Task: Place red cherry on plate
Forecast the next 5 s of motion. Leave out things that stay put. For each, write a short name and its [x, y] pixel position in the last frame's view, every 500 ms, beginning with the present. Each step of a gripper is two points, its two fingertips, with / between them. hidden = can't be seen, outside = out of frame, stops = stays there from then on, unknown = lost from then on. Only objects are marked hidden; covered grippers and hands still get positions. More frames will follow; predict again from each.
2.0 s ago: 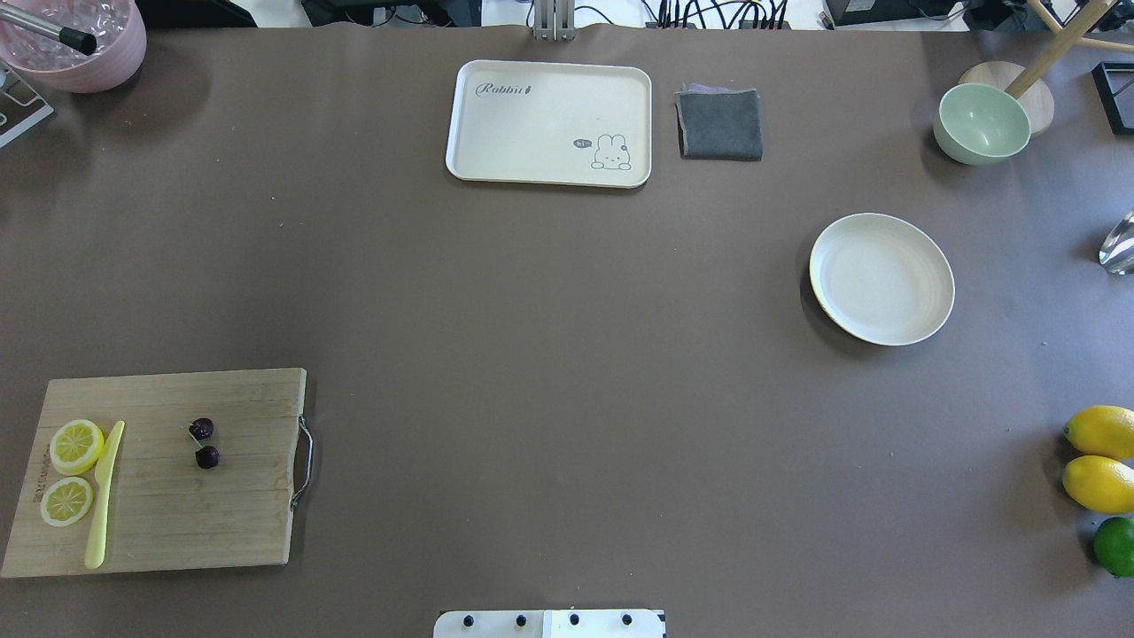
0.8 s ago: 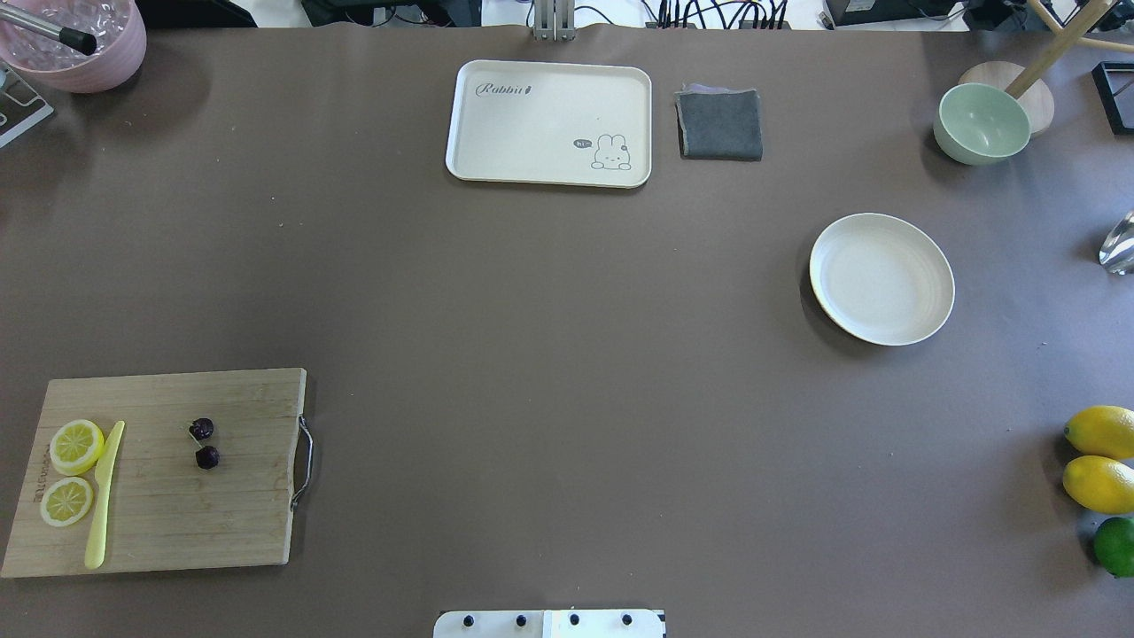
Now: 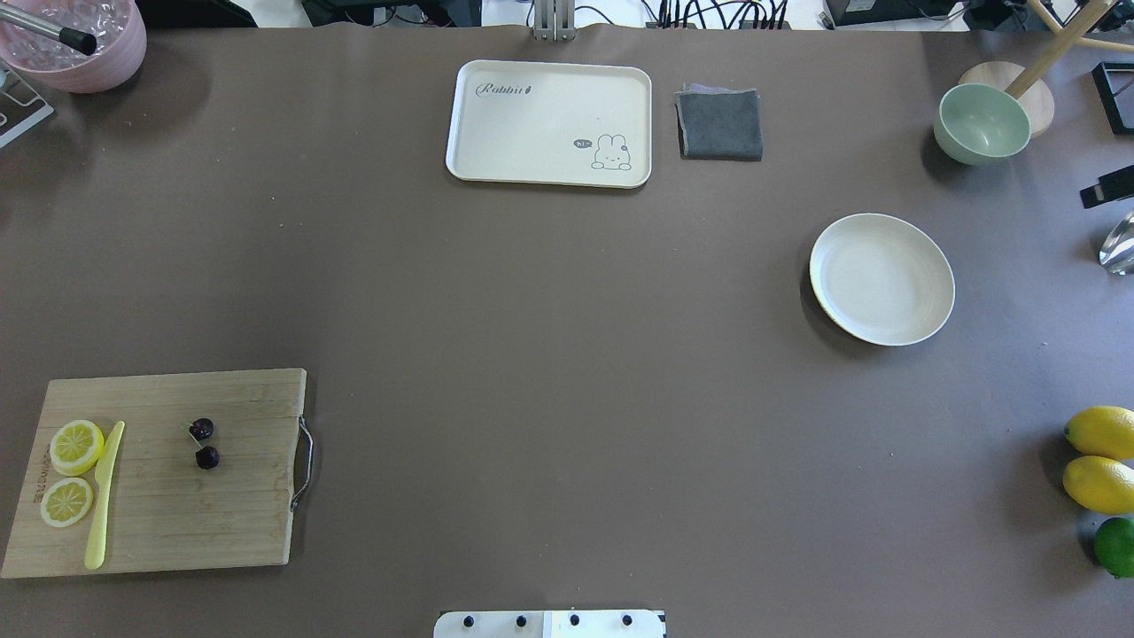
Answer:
round cream plate: [882, 278] [882, 278] [880, 278] [872, 276] [825, 265] [685, 269] [577, 298] [518, 333] stops
robot's left gripper: outside outside outside outside outside outside outside outside outside outside/[48, 285] [102, 373]/[165, 372]
robot's right gripper: [1089, 199]/outside [959, 235]/[1021, 230] [938, 262]/[984, 265] [931, 273]/[943, 274] [893, 265]/[897, 265] [758, 271]/[761, 272] [613, 325]/[616, 326] [580, 339]/[598, 345] [618, 269]/[684, 285] [806, 171]/[879, 173] [1030, 145]/[1104, 131]

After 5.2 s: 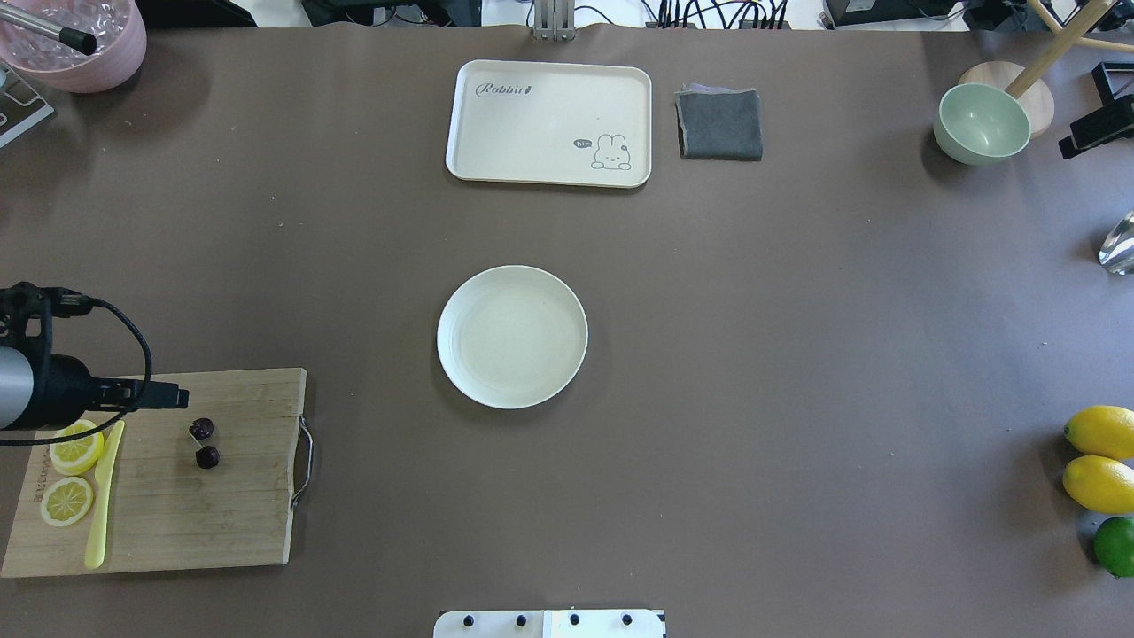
pair of dark red cherries: [204, 443] [204, 443] [202, 441] [208, 424] [258, 387] [369, 344] [467, 356] [516, 371] stops
robot's left gripper: [119, 391]/[182, 392] [156, 420]/[197, 424] [171, 429]/[196, 431] [185, 419]/[186, 419] [229, 383]/[230, 383] [352, 338]/[353, 338] [471, 335]/[472, 334] [488, 344]/[508, 340] [450, 334]/[515, 320] [306, 258]/[382, 253] outside/[90, 163]
robot's right gripper: [1064, 149]/outside [1081, 155]/outside [1081, 155]/outside [1083, 158]/outside [1102, 162]/outside outside outside outside outside outside outside

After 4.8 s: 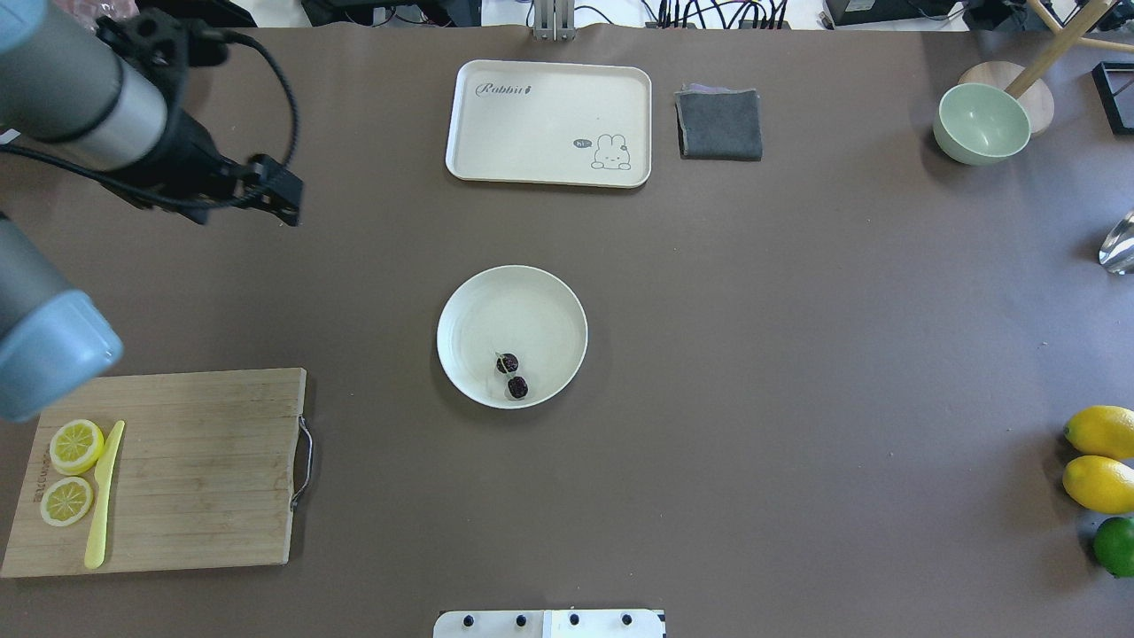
robot's left gripper: [161, 191]/[246, 198] outside outside outside outside outside stops

